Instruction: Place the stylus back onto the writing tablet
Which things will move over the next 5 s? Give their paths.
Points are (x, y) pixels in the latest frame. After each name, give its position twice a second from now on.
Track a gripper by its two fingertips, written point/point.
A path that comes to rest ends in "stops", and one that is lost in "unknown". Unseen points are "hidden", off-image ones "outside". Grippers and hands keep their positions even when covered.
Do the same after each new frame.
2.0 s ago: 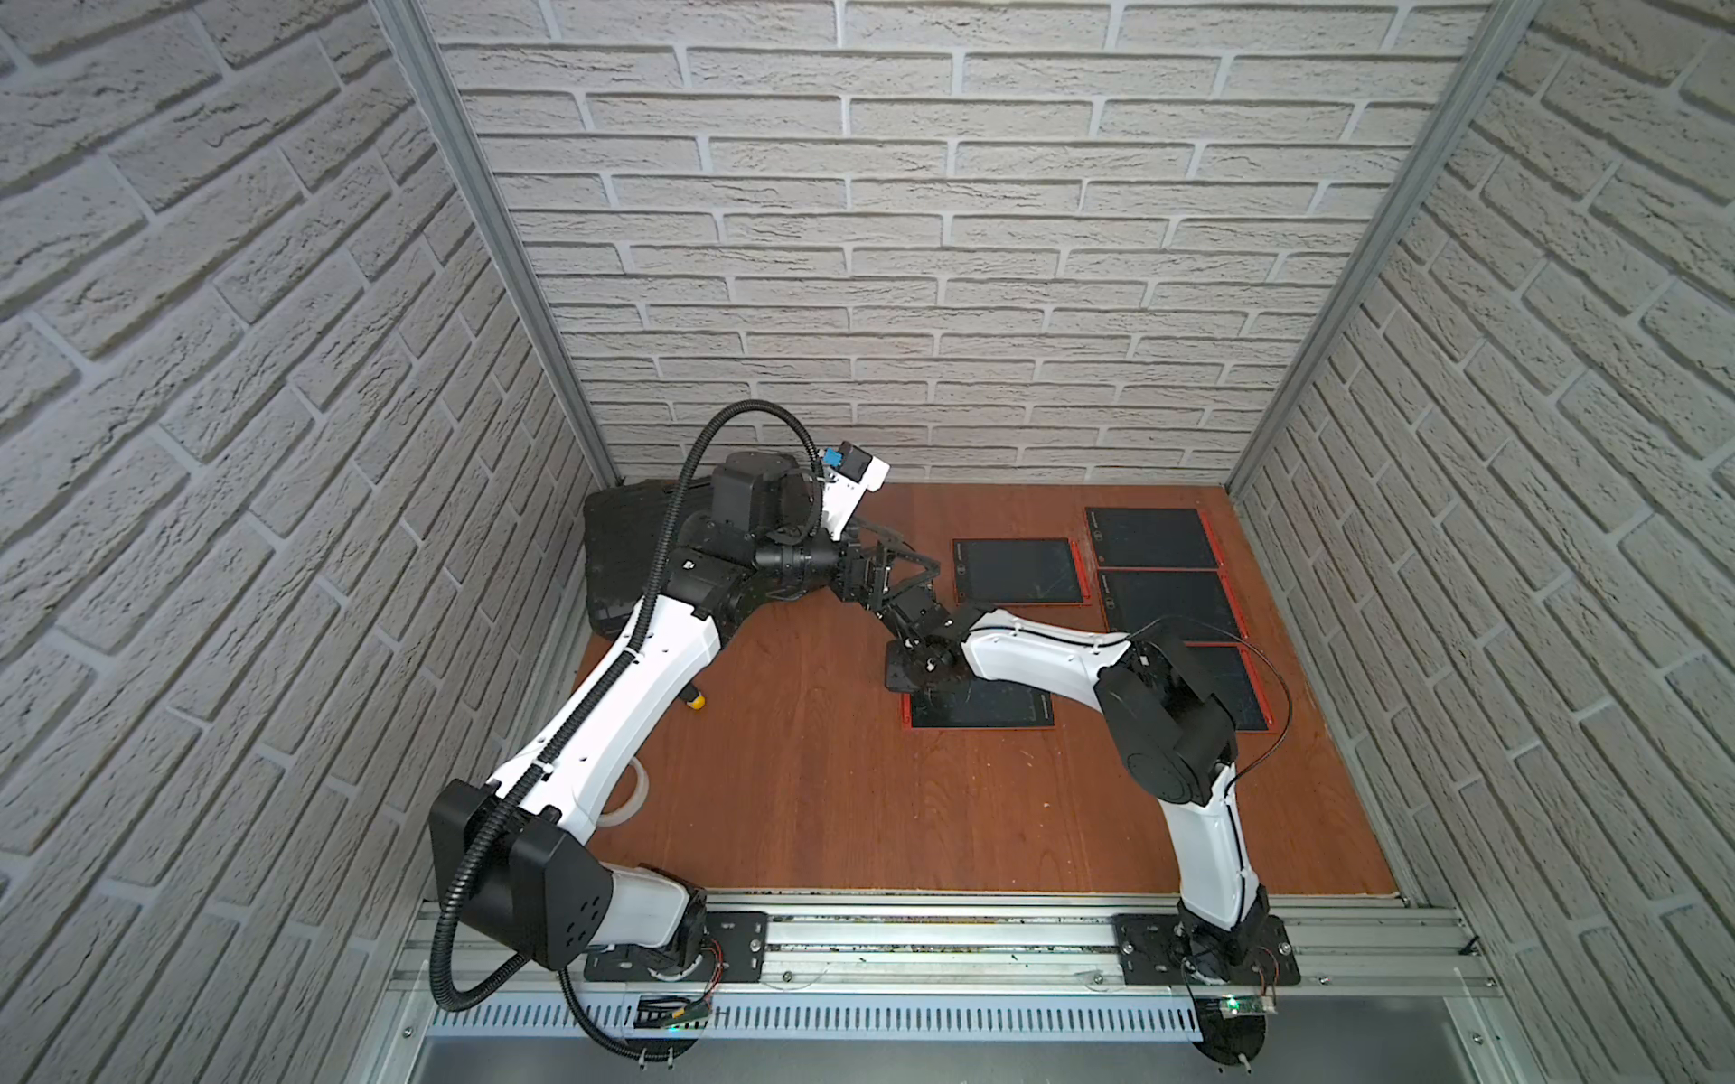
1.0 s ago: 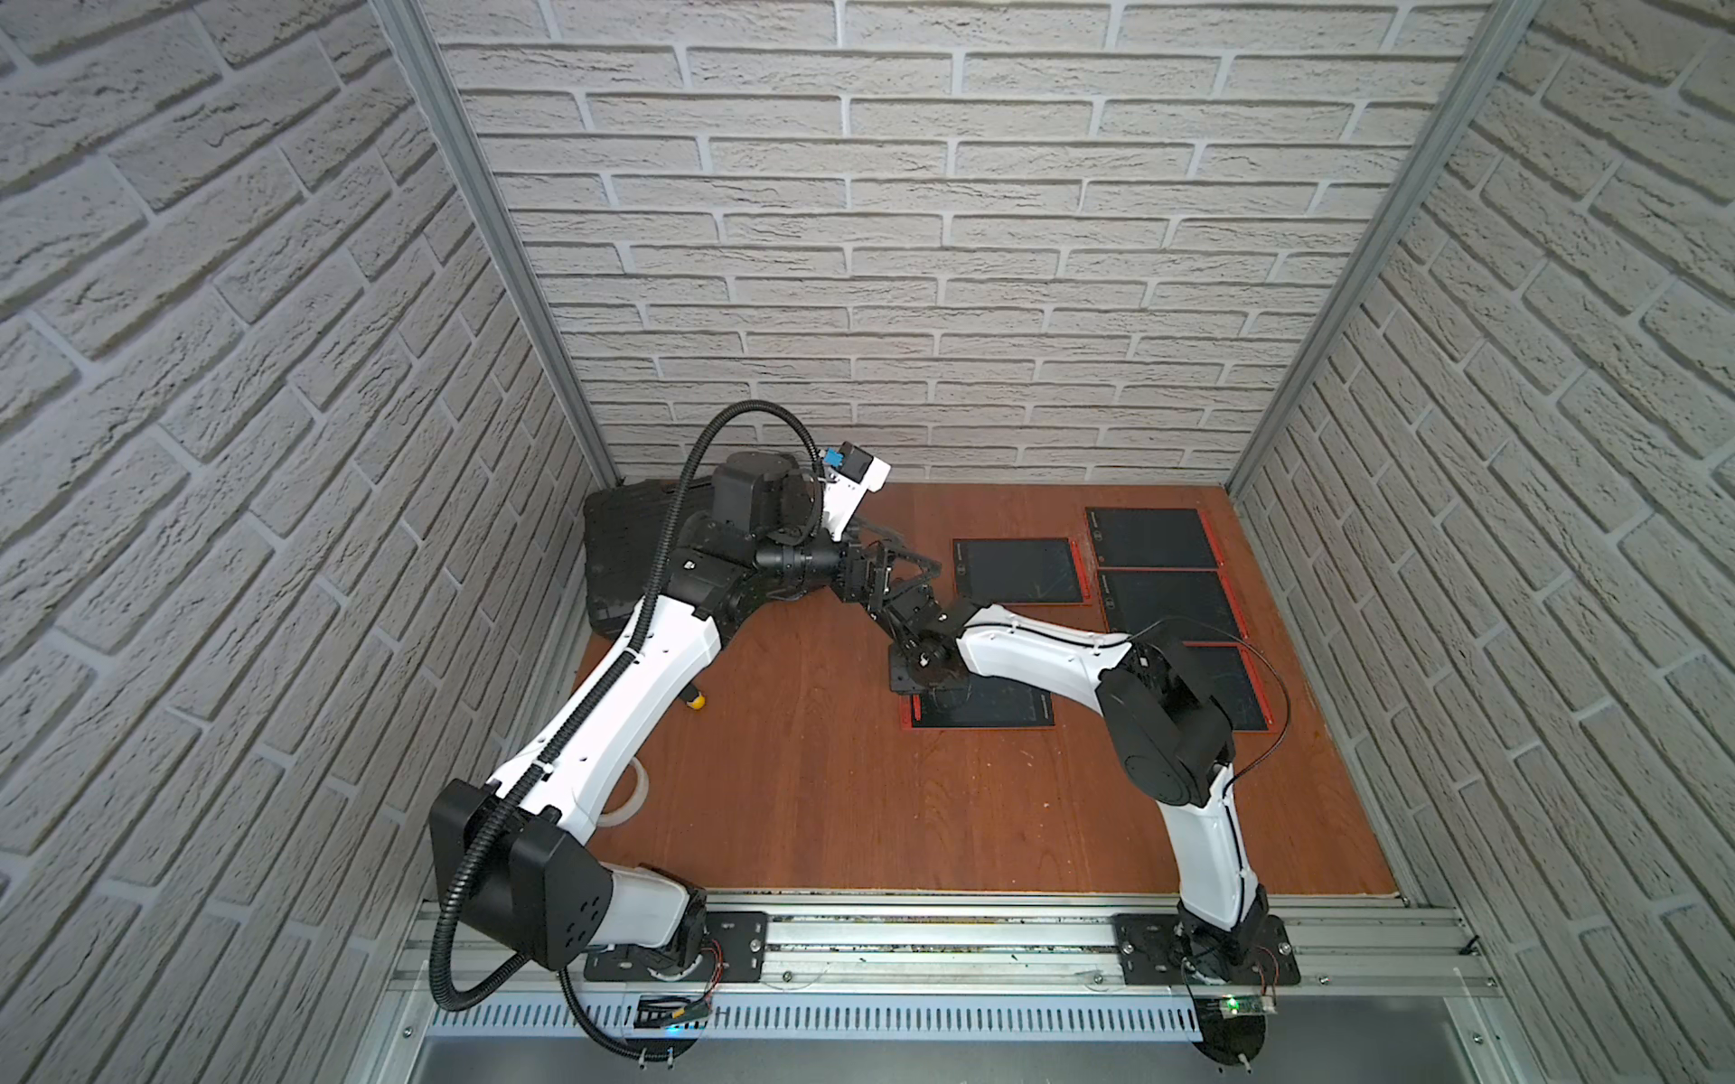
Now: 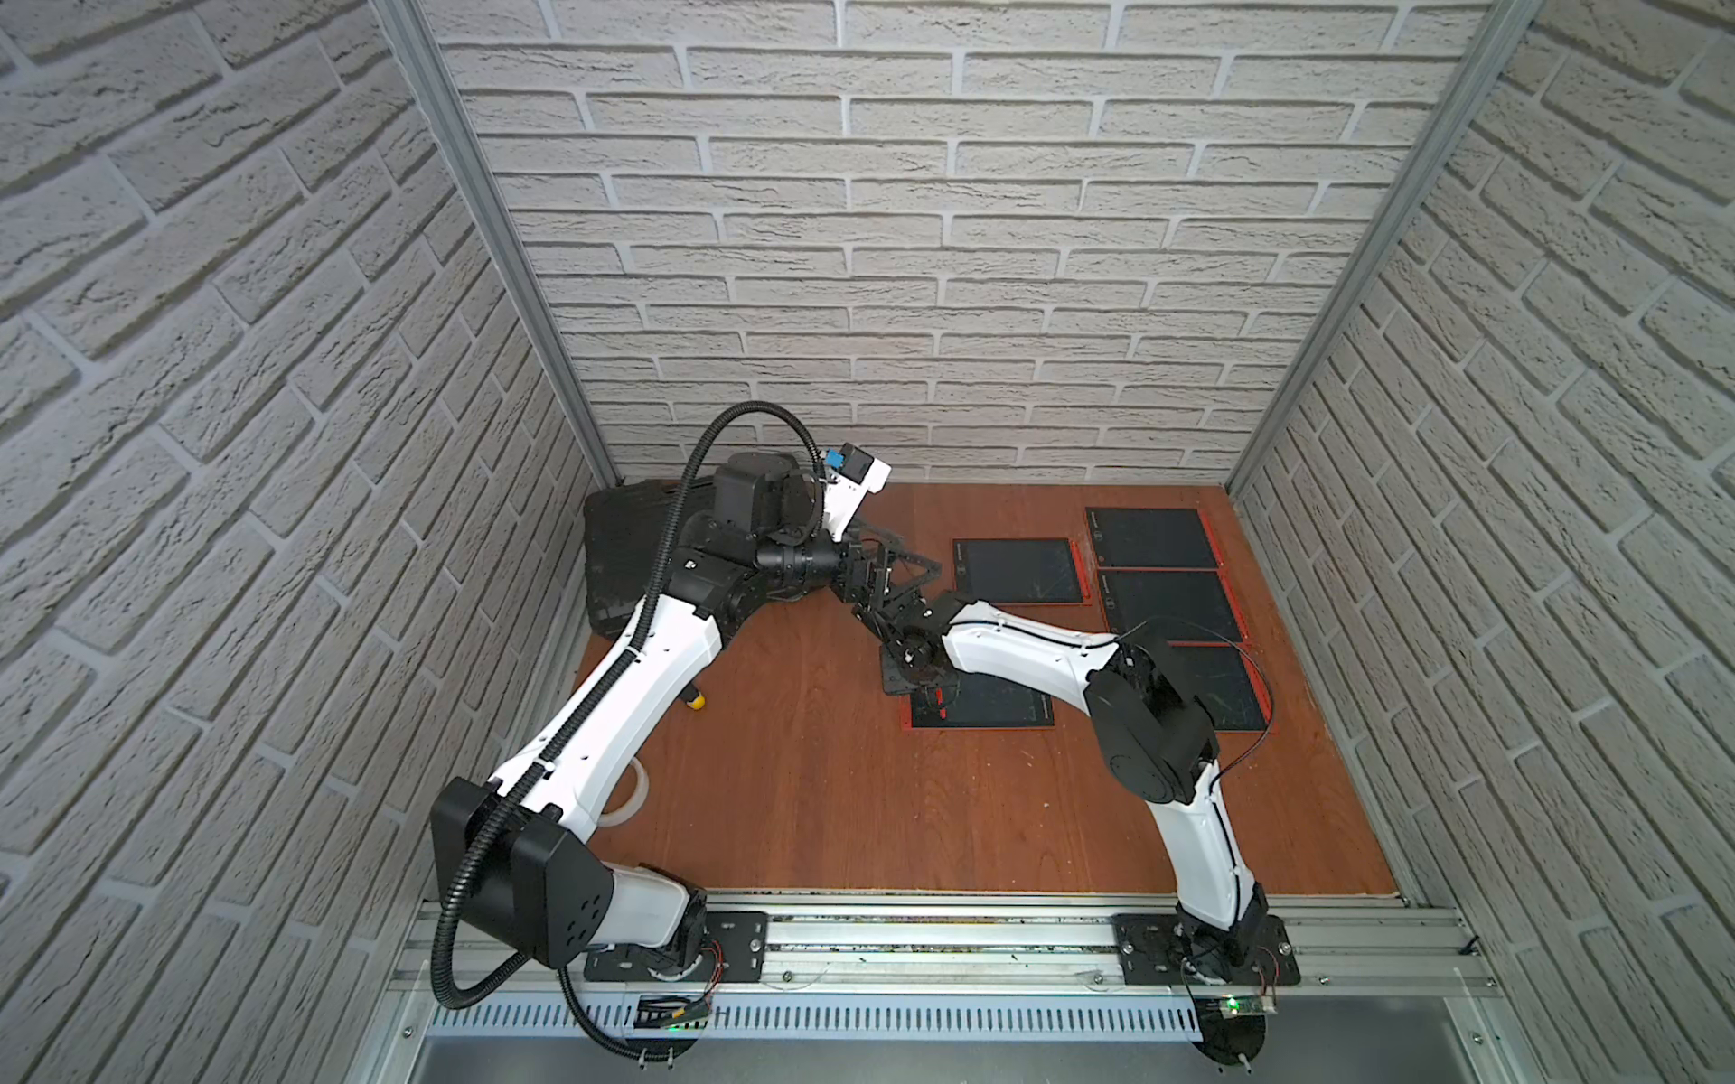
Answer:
red stylus: (935, 691) (941, 691) (946, 691) (951, 691) (951, 691) (951, 691) (940, 693) (920, 694) (907, 693) stops
robot's right gripper: (912, 676)/(913, 676) (924, 681)/(932, 680) (938, 681)/(946, 680) (948, 677)/(957, 674) (946, 677)/(954, 676) (945, 682)/(955, 680) (938, 684)/(943, 683) (917, 686)/(922, 686) (902, 684)/(908, 685) stops

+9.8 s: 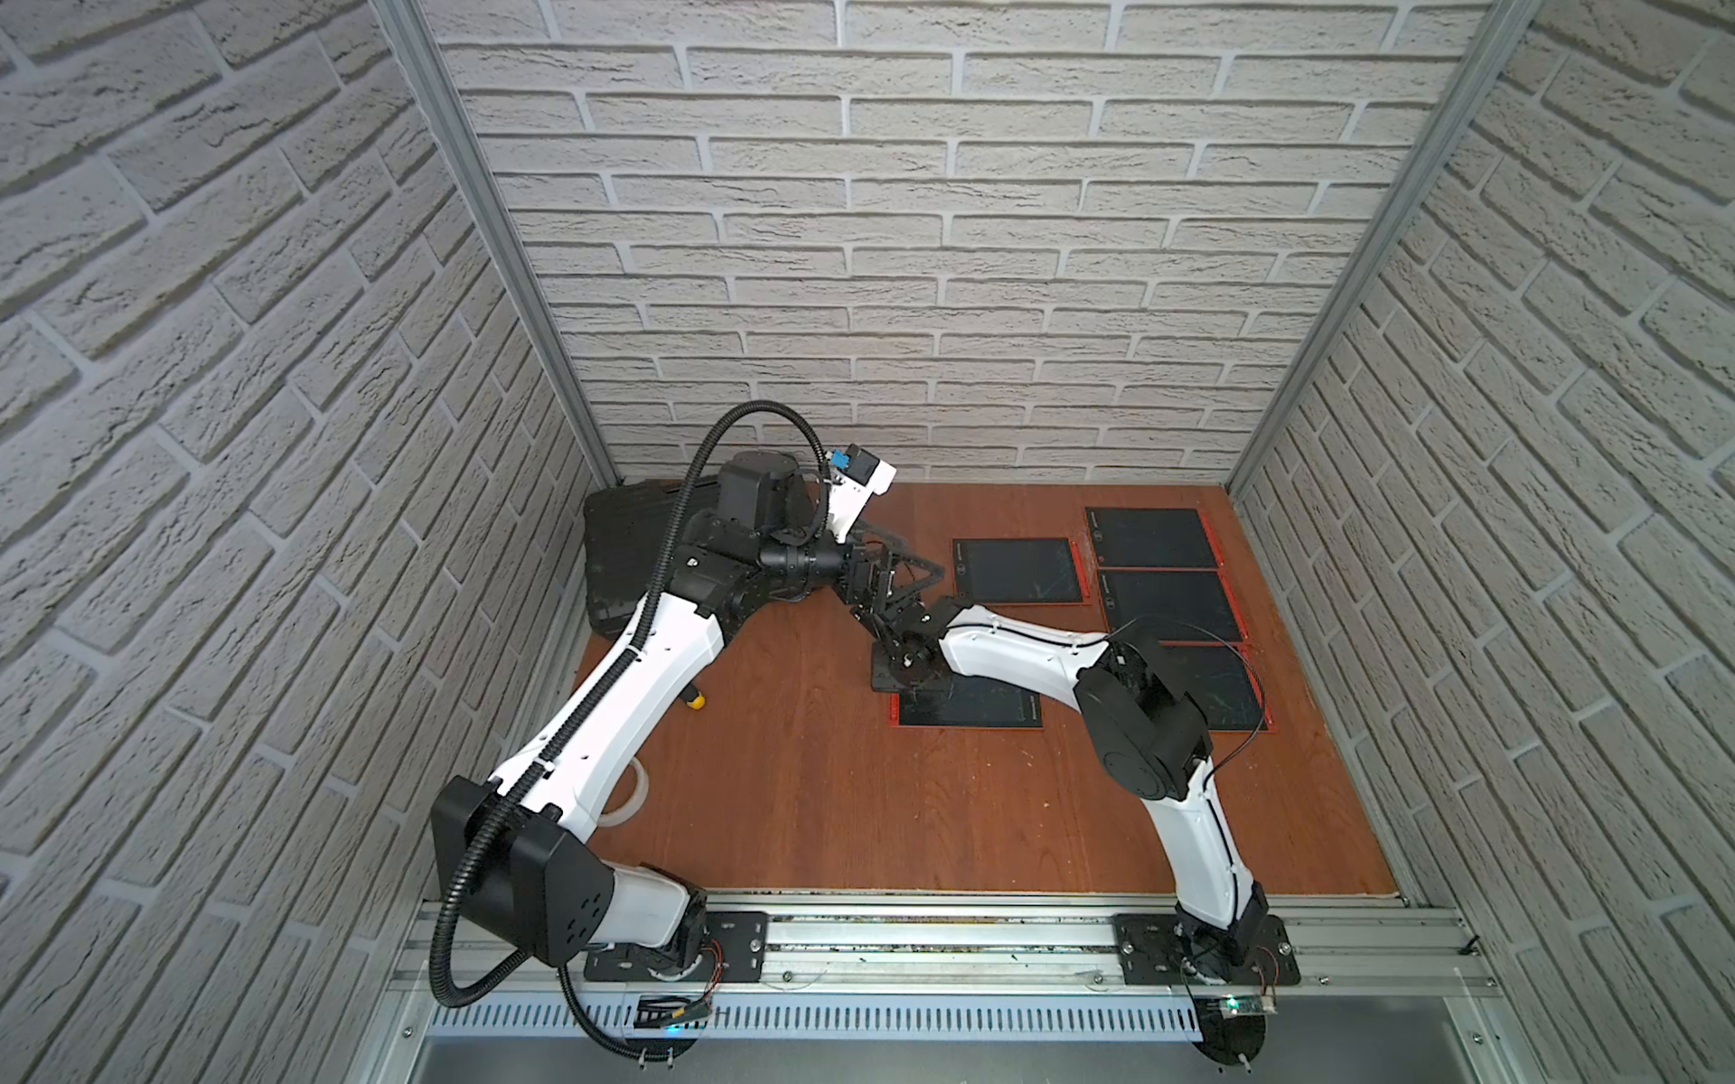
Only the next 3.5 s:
robot's left gripper: (907, 546)/(941, 574) (906, 545)/(941, 574) (878, 524)/(919, 546) (805, 525)/(865, 542) (686, 628)/(757, 618) (659, 653)/(728, 646) (660, 642)/(726, 640) (649, 639)/(713, 632)
robot's right gripper: (897, 678)/(898, 678) (896, 677)/(897, 677) (900, 678)/(916, 676) (946, 651)/(1004, 645) (1068, 616)/(1137, 616) (1105, 641)/(1173, 642) (1095, 638)/(1159, 638) (1093, 637)/(1157, 636)

